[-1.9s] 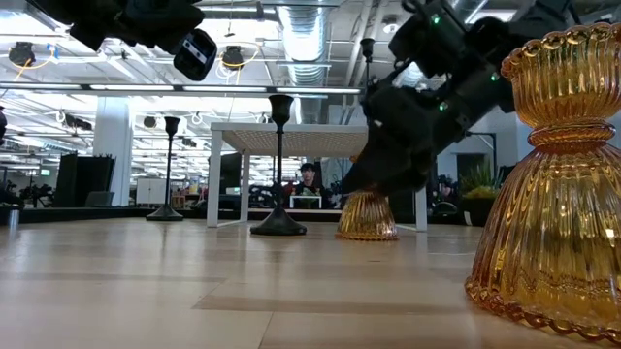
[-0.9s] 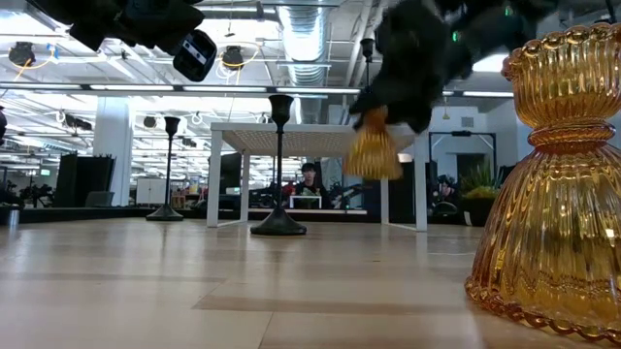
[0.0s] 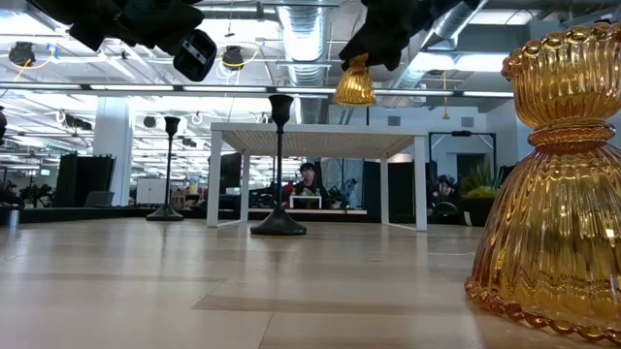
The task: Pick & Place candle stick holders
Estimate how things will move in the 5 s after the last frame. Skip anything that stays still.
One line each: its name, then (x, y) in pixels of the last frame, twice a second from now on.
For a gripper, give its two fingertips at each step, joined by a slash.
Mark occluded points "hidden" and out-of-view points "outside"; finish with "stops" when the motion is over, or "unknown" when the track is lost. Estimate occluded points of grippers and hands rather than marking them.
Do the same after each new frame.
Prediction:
amber glass candlestick holder: (356, 79) (362, 100) (366, 112) (371, 114) (374, 113) (378, 110) (382, 107) (386, 105) (386, 105) (386, 105) (374, 106)
robot's left gripper: (198, 16)/(198, 16) (205, 22)/(205, 21) stops
robot's right gripper: (343, 59)/(344, 66) (350, 78)/(352, 85) (354, 98)/(355, 105) (360, 101)/(361, 108) (362, 102)/(363, 110) (365, 107)/(368, 121) (358, 97)/(361, 114) (355, 69)/(357, 86) (395, 47)/(395, 55) (401, 93)/(401, 93) (391, 101)/(391, 101)

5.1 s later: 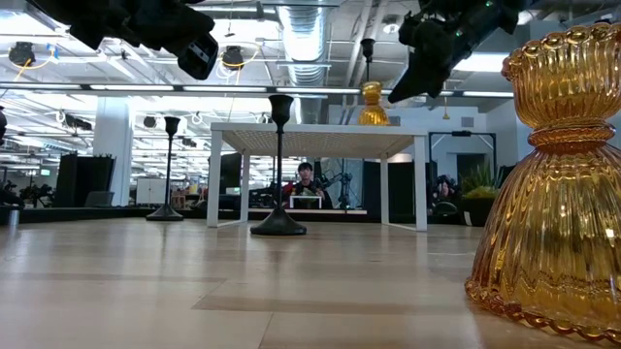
robot's left gripper: (209, 23)/(209, 23) (212, 26)/(211, 26) (223, 36)/(223, 36) (179, 13)/(179, 13) (176, 73)/(176, 73) (164, 114)/(165, 114) (149, 124)/(149, 124) (149, 124)/(150, 124) (153, 128)/(153, 128) (149, 128)/(149, 128) (135, 162)/(135, 162)
robot's right gripper: (390, 99)/(390, 99) (387, 91)/(387, 91) (383, 87)/(383, 87) (388, 88)/(388, 88) (402, 102)/(402, 102) (418, 89)/(418, 89) (437, 109)/(437, 109) (447, 125)/(447, 125) stops

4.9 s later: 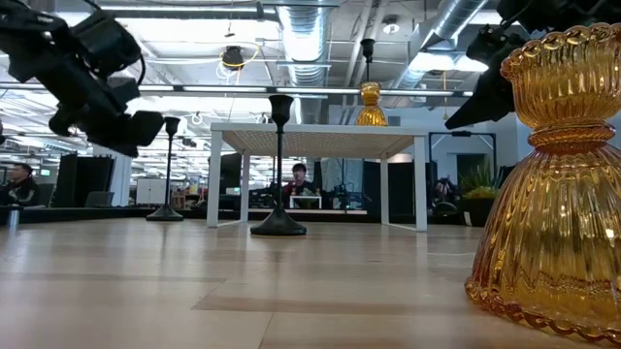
black metal candlestick holder: (168, 169) (168, 169) (168, 169) (168, 169) (168, 169) (169, 169) (170, 164) (182, 134) (218, 71) (281, 76) (315, 79)
robot's left gripper: (136, 156)/(136, 156) (150, 161)/(150, 161) (147, 155)/(149, 155) (146, 175)/(161, 175) (164, 155)/(186, 152) (173, 168)/(186, 166) (181, 167)/(183, 167) (183, 134)/(183, 134) (228, 71)/(228, 71) (291, 77)/(291, 77) (322, 76)/(323, 76)

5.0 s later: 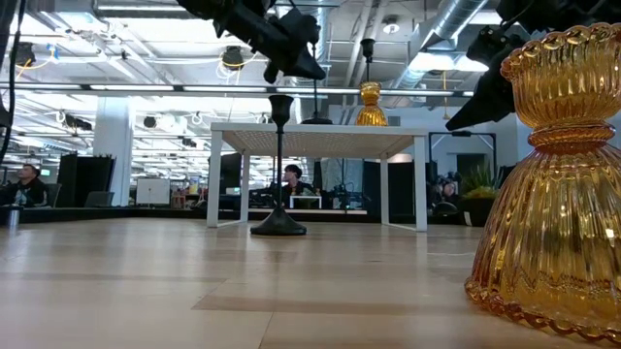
black metal candlestick holder: (315, 79) (322, 86) stops
robot's left gripper: (322, 76)/(323, 76) (329, 83)/(329, 83) (329, 86)/(330, 86) (330, 91)/(330, 91) (329, 93)/(329, 93) (325, 95)/(327, 95) (326, 95)/(327, 94) (326, 95)/(327, 94) (325, 96)/(330, 93) (321, 92)/(327, 89) (306, 73)/(312, 68)

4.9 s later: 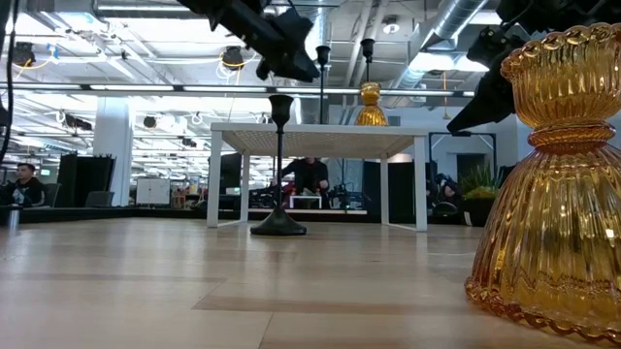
black metal candlestick holder: (279, 165) (279, 165) (279, 165) (279, 165) (279, 165) (279, 165) (279, 165) (279, 165) (274, 150) (262, 111) (258, 85)
robot's left gripper: (311, 80)/(317, 76) (271, 57)/(275, 52) (240, 57)/(240, 56) (235, 103)/(235, 102) (233, 127)/(233, 127) (254, 136)/(254, 136) (264, 149)/(268, 149) (274, 168)/(289, 165) (281, 166)/(285, 165) (277, 129)/(278, 129) (253, 62)/(254, 61)

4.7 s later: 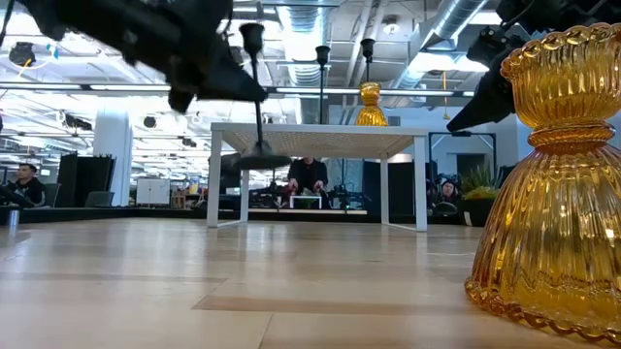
black metal candlestick holder: (257, 96) (259, 78) (261, 59) (263, 41) (273, 75) (277, 87) (280, 99) (278, 102) stops
robot's left gripper: (263, 95)/(264, 94) (256, 30)/(257, 29) (261, 7)/(262, 6) (266, 49)/(267, 49) (276, 83)/(276, 83) (279, 88)/(280, 88) (283, 101)/(284, 100) (281, 108)/(281, 108) (280, 108)/(283, 107) stops

